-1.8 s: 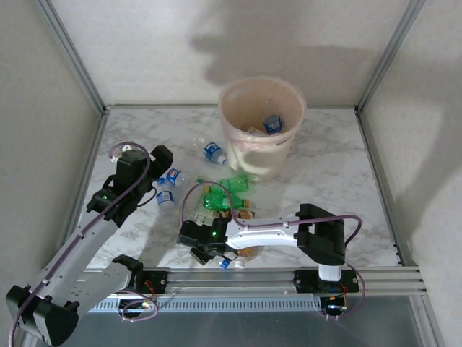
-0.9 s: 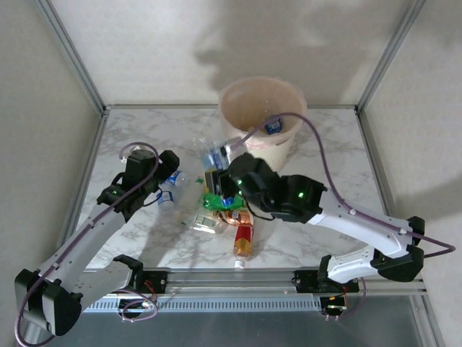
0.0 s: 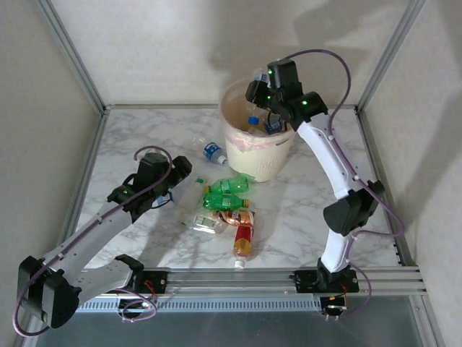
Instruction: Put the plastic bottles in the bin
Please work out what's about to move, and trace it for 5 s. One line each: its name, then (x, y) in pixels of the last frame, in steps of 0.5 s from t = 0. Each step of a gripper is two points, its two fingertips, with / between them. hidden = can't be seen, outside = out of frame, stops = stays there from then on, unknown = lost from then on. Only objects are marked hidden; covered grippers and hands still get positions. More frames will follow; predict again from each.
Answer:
clear water bottle with blue cap: (258, 97) (243, 126) hidden hidden hidden hidden hidden hidden hidden hidden hidden
red and gold label bottle: (243, 244) (243, 244) (243, 244) (243, 244) (243, 244) (243, 244) (243, 244) (243, 244) (241, 233) (244, 172) (277, 102)
robot's left gripper: (170, 175)/(186, 163) (174, 178)/(192, 166) (195, 182)/(216, 177) (221, 208)/(244, 211) (186, 183)/(211, 175) (171, 175)/(195, 164) (165, 179)/(188, 166) stops
robot's right gripper: (252, 92)/(265, 97) (243, 97)/(263, 105) (258, 95)/(281, 103) (277, 154)/(299, 161) (247, 215)/(272, 219) (237, 233)/(262, 237) (233, 238)/(255, 240) (237, 241)/(253, 242) (235, 235)/(249, 236) (234, 167)/(250, 170) (281, 81)/(296, 88)

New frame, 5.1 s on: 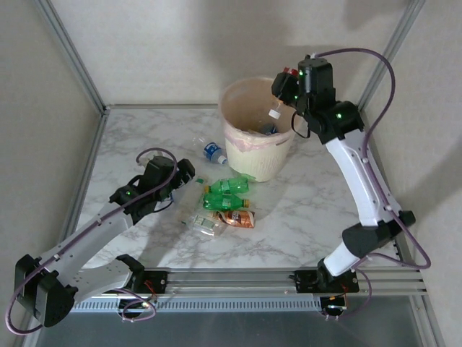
red and gold label bottle: (284, 90) (274, 118) (274, 122) (275, 127) (275, 131) stops
blue label bottle with white cap: (210, 150) (210, 150) (210, 150) (210, 150) (210, 150) (210, 150) (210, 150) (211, 151) (209, 151) (207, 152) (201, 152)
robot's left gripper: (165, 180)/(186, 166) (165, 170)/(187, 155) (163, 159)/(184, 144) (165, 142)/(185, 125) (181, 139)/(197, 124) (187, 148)/(204, 135) (190, 151)/(207, 137) (198, 149)/(214, 136) (199, 153)/(215, 142) (199, 153)/(211, 145) (193, 154)/(204, 147)
robot's right gripper: (281, 82)/(295, 89) (274, 89)/(295, 98) (267, 107)/(289, 114) (244, 164)/(264, 165) (241, 177)/(261, 177) (237, 186)/(258, 184) (238, 189)/(259, 188) (239, 192)/(260, 190) (240, 192)/(261, 190) (241, 191)/(262, 189) (245, 189)/(266, 187)

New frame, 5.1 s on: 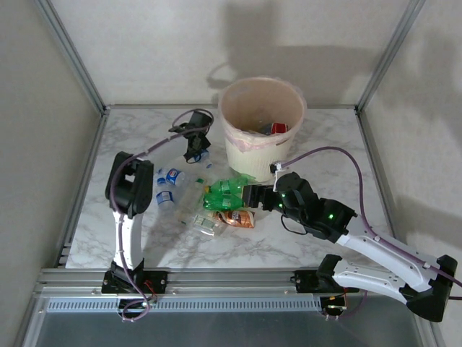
blue label bottle with white cap: (199, 152) (187, 81) (240, 92) (252, 127) hidden hidden hidden hidden hidden hidden hidden
clear water bottle with blue cap: (165, 197) (165, 197) (165, 197) (165, 197) (165, 197) (165, 197) (165, 197) (165, 197) (165, 197) (164, 181) (179, 144)
robot's left gripper: (190, 151)/(201, 143) (177, 74)/(189, 61) (233, 85)/(246, 76) (235, 93)/(254, 83) (202, 95)/(229, 82) (146, 144)/(165, 130) (147, 197)/(166, 185) (150, 201)/(169, 189) (153, 205)/(169, 195) (152, 192)/(165, 183) (181, 154)/(190, 144)
robot's right gripper: (245, 189)/(266, 188) (247, 190)/(268, 189) (248, 194)/(269, 194) (249, 194)/(270, 194) (247, 196)/(268, 195) (234, 203)/(255, 200) (231, 204)/(251, 200) (230, 203)/(250, 200) (229, 202)/(250, 199) (226, 200)/(247, 196) (206, 192)/(228, 187)

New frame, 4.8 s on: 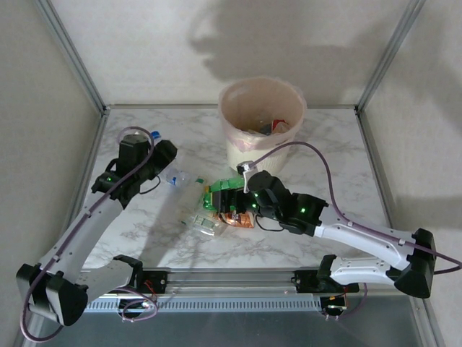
clear water bottle with blue cap: (162, 156) (205, 126) (248, 96) (260, 119) (260, 129) stops
clear square bottle with white label: (204, 225) (204, 225) (204, 225) (204, 225) (204, 225) (204, 225) (203, 225) (200, 225) (195, 221) (186, 202) (214, 150)
robot's left gripper: (161, 158)/(172, 148) (197, 133)/(205, 124) (248, 97)/(258, 89) (253, 108)/(270, 97) (194, 107)/(215, 94) (150, 152)/(170, 136) (146, 158)/(165, 142) (147, 166)/(165, 150) (147, 168)/(165, 151) (145, 169)/(162, 151) (143, 169)/(160, 151)
robot's right gripper: (213, 196)/(235, 191) (219, 180)/(242, 177) (246, 196)/(268, 195) (246, 197)/(268, 197) (220, 212)/(242, 206) (199, 220)/(220, 209) (192, 225)/(210, 211) (193, 236)/(208, 222) (195, 235)/(207, 224) (182, 212)/(196, 202) (204, 156)/(222, 150)

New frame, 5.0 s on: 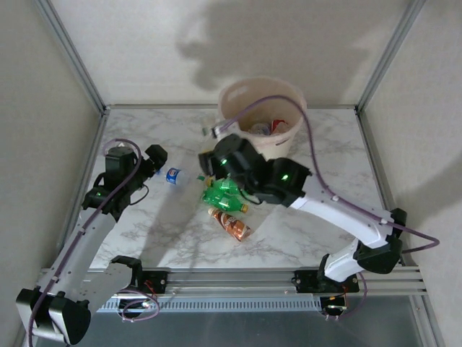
clear square bottle with white label: (214, 150) (281, 88) (283, 91) (280, 99) (276, 109) (273, 116) stops
Pepsi bottle with blue cap: (176, 177) (176, 177) (176, 177) (176, 177) (176, 177) (176, 177) (176, 177) (176, 176) (180, 152) (191, 105) (227, 86)
robot's left gripper: (143, 170)/(160, 152) (145, 175)/(162, 158) (147, 179)/(164, 161) (147, 179)/(164, 161) (148, 182)/(164, 163) (155, 184)/(169, 164) (162, 180)/(175, 162) (168, 182)/(179, 170) (168, 175)/(177, 165) (186, 103)/(198, 93) (235, 85)/(249, 78)
robot's right gripper: (205, 154)/(223, 148) (270, 94)/(288, 97) (275, 95)/(292, 98) (277, 94)/(299, 98) (276, 95)/(298, 99) (226, 155)/(247, 151) (214, 171)/(236, 166) (224, 177)/(246, 174) (235, 180)/(256, 179) (249, 180)/(270, 180) (258, 189)/(277, 190)

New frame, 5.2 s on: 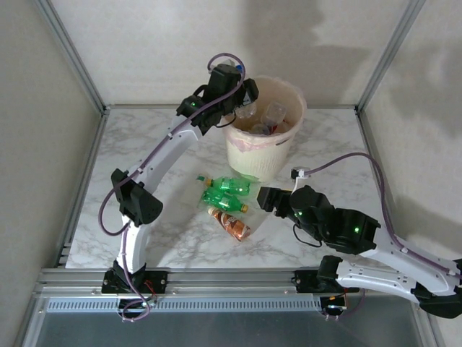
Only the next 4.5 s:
Pepsi bottle with blue cap: (243, 93) (242, 125) (242, 125) (242, 125) (242, 125) (242, 125) (242, 125) hidden (242, 125) (242, 125)
brown coffee bottle: (231, 224) (231, 224) (231, 224) (231, 224) (228, 219) (222, 205) (215, 192) (239, 125) (255, 90) (255, 91)
robot's left gripper: (238, 94)/(253, 88) (230, 93)/(250, 85) (168, 108)/(193, 93) (158, 151)/(180, 137) (157, 162)/(178, 149) (156, 165)/(174, 151) (155, 165)/(173, 150) (156, 165)/(174, 151) (157, 171)/(175, 157) (160, 174)/(177, 160)
robot's right gripper: (261, 190)/(280, 192) (259, 192)/(280, 194) (234, 215)/(258, 211) (227, 233)/(249, 225) (225, 236)/(245, 228) (228, 236)/(242, 229) (213, 218)/(228, 212) (229, 138)/(247, 138) (245, 106)/(262, 109) (247, 105)/(264, 109)

